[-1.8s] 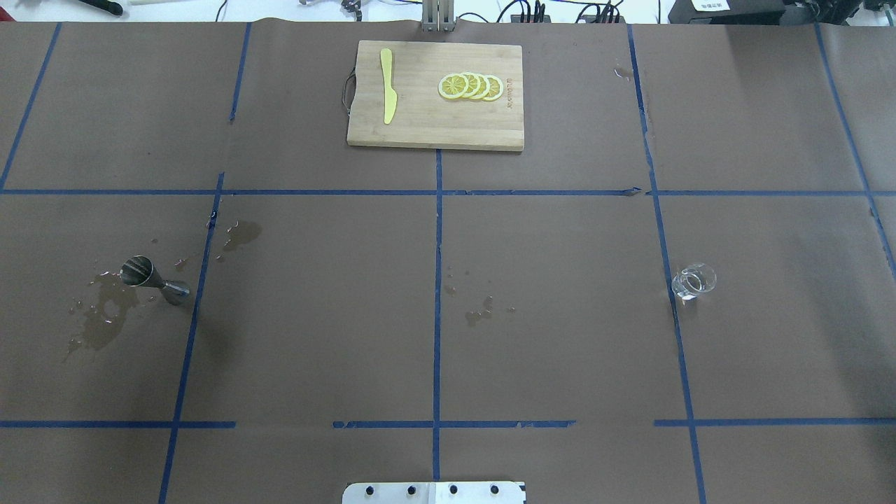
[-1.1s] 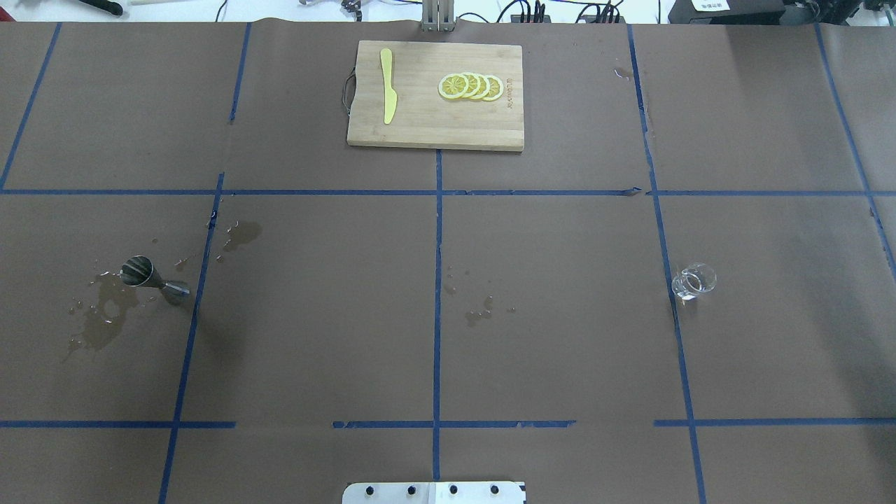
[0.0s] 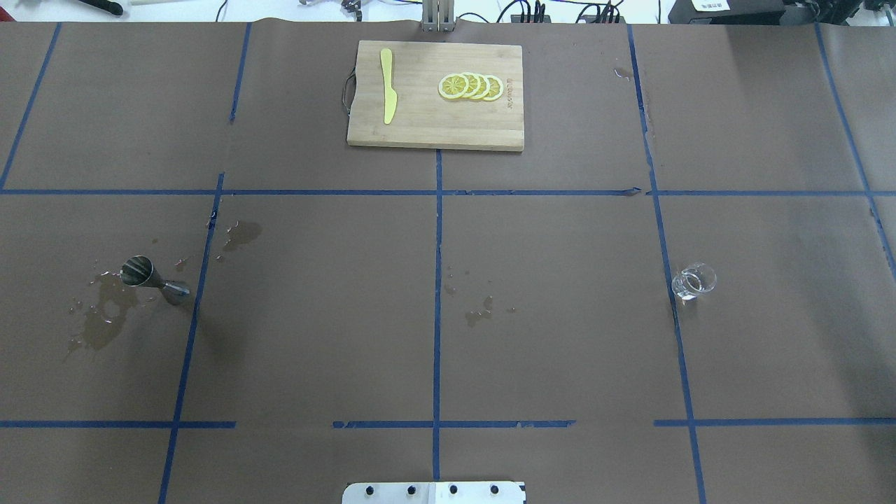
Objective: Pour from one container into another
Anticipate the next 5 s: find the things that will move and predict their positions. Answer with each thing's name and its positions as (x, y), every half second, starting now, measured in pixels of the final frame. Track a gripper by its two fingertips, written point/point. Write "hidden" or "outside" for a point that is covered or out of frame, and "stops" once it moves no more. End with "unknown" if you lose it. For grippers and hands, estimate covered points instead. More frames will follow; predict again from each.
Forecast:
robot's left gripper: outside (37, 212)/(82, 222) (68, 227)/(117, 238) (80, 244)/(136, 256) (86, 261)/(141, 269) (96, 266)/(151, 274) (111, 267)/(165, 275) (130, 270)/(179, 277) (137, 270)/(176, 276) stops

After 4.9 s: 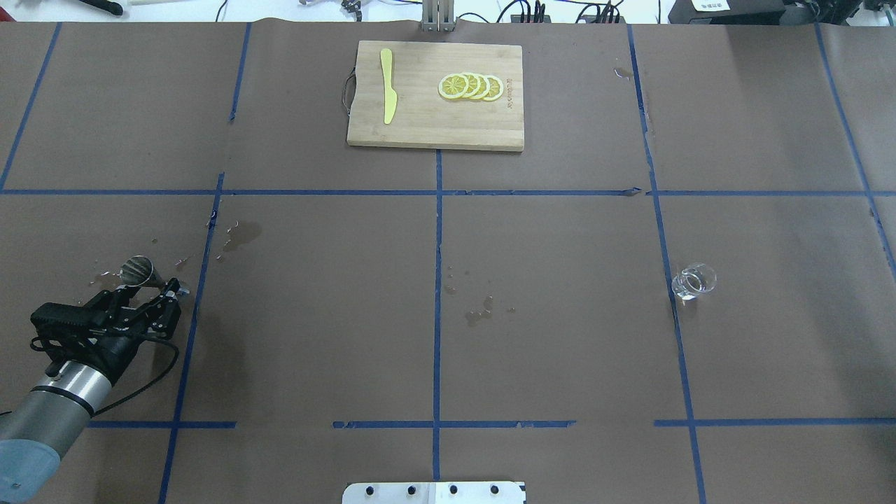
steel jigger: (153, 280) (153, 280) (153, 280) (151, 276) (164, 270) (195, 259) (257, 249) (310, 244) (335, 241) (342, 238) (348, 234)
robot's left gripper: (141, 274)/(175, 279) (146, 275)/(175, 279) (158, 274)/(169, 276) (157, 272)/(169, 274) (160, 267)/(172, 269) (207, 254)/(218, 255) (263, 243)/(275, 246) (321, 239)/(334, 242) (342, 240)/(353, 243) (350, 232)/(362, 235) (351, 231)/(363, 235)
robot's right gripper: outside outside outside outside outside outside (845, 233)/(887, 226) (751, 246)/(795, 243) (672, 282)/(721, 274) (660, 297)/(712, 290) (672, 299)/(729, 296)

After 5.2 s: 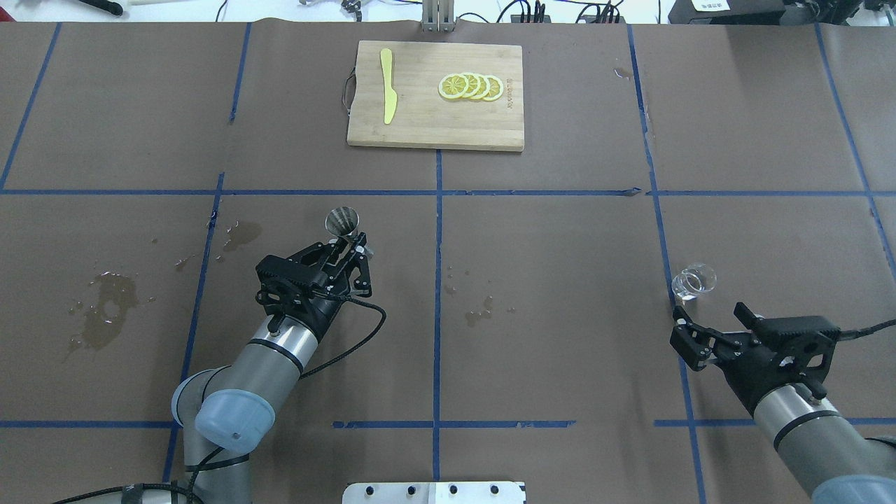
robot's right gripper: (677, 308)/(734, 306) (678, 314)/(732, 312) (671, 315)/(725, 312) (675, 308)/(729, 306) (663, 294)/(715, 294) (666, 286)/(715, 287) (668, 280)/(716, 282) (668, 277)/(712, 280) (674, 273)/(702, 274) (669, 272)/(696, 271) (663, 269)/(690, 266)

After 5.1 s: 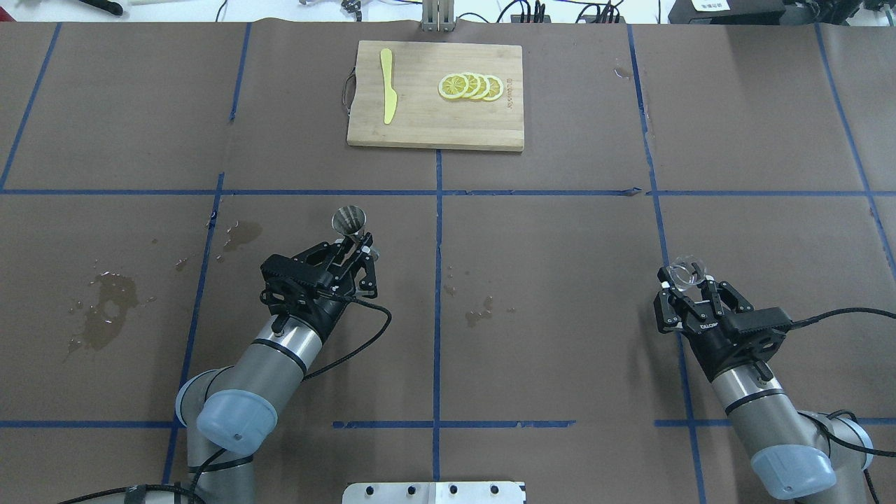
steel jigger: (356, 232) (367, 236) (394, 256) (425, 278) (455, 300) (468, 301) (472, 294) stops
clear glass measuring cup: (683, 276) (667, 271) (629, 276) (588, 282) (547, 288) (535, 285) (526, 280) (514, 284) (503, 279) (496, 272) (491, 269)
robot's left gripper: (358, 231)/(370, 235) (371, 234)/(383, 238) (373, 241)/(384, 246) (392, 256)/(403, 263) (451, 301)/(460, 311) (469, 304)/(477, 315) (472, 299)/(479, 310) stops
robot's right gripper: (661, 268)/(688, 264) (644, 265)/(673, 257) (606, 268)/(634, 259) (554, 277)/(584, 265) (518, 286)/(548, 271) (509, 280)/(540, 263) (504, 279)/(536, 259) (492, 281)/(523, 260) (483, 278)/(512, 256) (485, 272)/(513, 248) (484, 269)/(509, 244)

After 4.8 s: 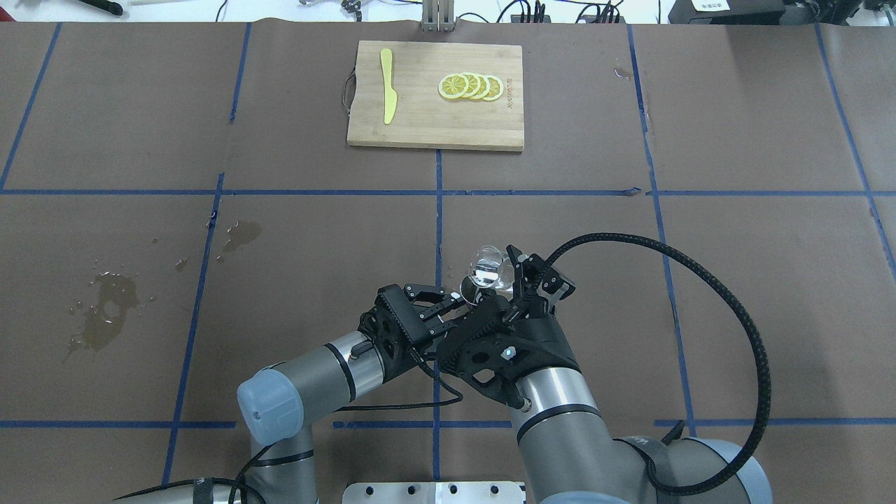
clear glass measuring cup: (491, 269) (491, 269) (501, 266) (513, 263) (516, 263) (517, 263) (517, 262) (518, 260) stops
robot's left gripper: (476, 298)/(484, 308) (476, 298)/(484, 309) (477, 299)/(485, 310) (477, 300)/(485, 311) (477, 301)/(485, 312) (477, 301)/(485, 312) (477, 301)/(485, 312) (477, 301)/(485, 312) (478, 302)/(485, 313) (475, 301)/(483, 312) (453, 283)/(462, 293)
robot's right gripper: (482, 270)/(508, 245) (490, 267)/(513, 240) (499, 265)/(518, 237) (510, 261)/(526, 232) (514, 259)/(528, 229) (512, 257)/(524, 227) (515, 258)/(523, 228) (515, 257)/(522, 226) (515, 255)/(522, 224) (510, 251)/(527, 222) (510, 255)/(540, 233)

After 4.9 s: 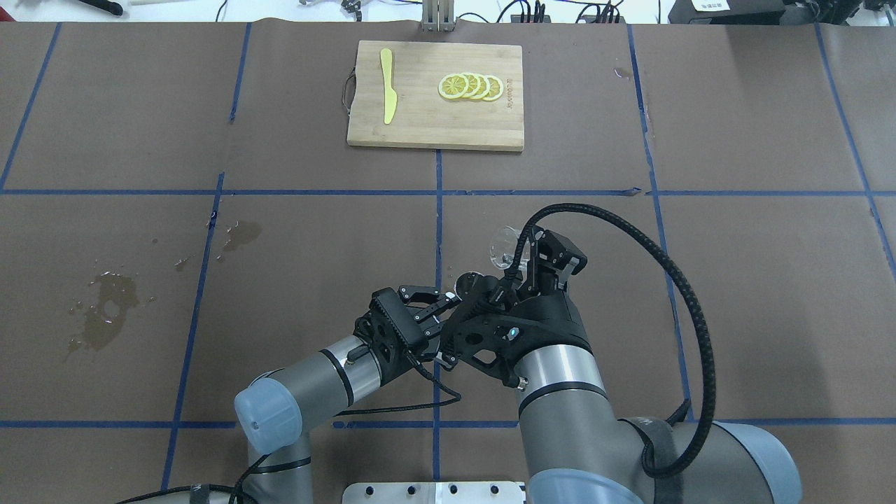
steel jigger: (470, 293) (418, 267) (333, 253) (226, 251) (139, 262) (100, 268) (88, 274) (94, 280) (98, 285) stops
clear glass measuring cup: (515, 253) (550, 259) (576, 264) (594, 267) stops
robot's left gripper: (458, 285)/(466, 295) (400, 254)/(410, 263) (300, 241)/(311, 248) (209, 243)/(221, 250) (144, 255)/(156, 260) (103, 260)/(116, 263) (93, 267)/(105, 269) (101, 275)/(113, 278) (105, 279)/(117, 282) stops
robot's right gripper: (509, 255)/(537, 231) (546, 260)/(578, 241) (567, 264)/(599, 245) (578, 266)/(610, 247) stops

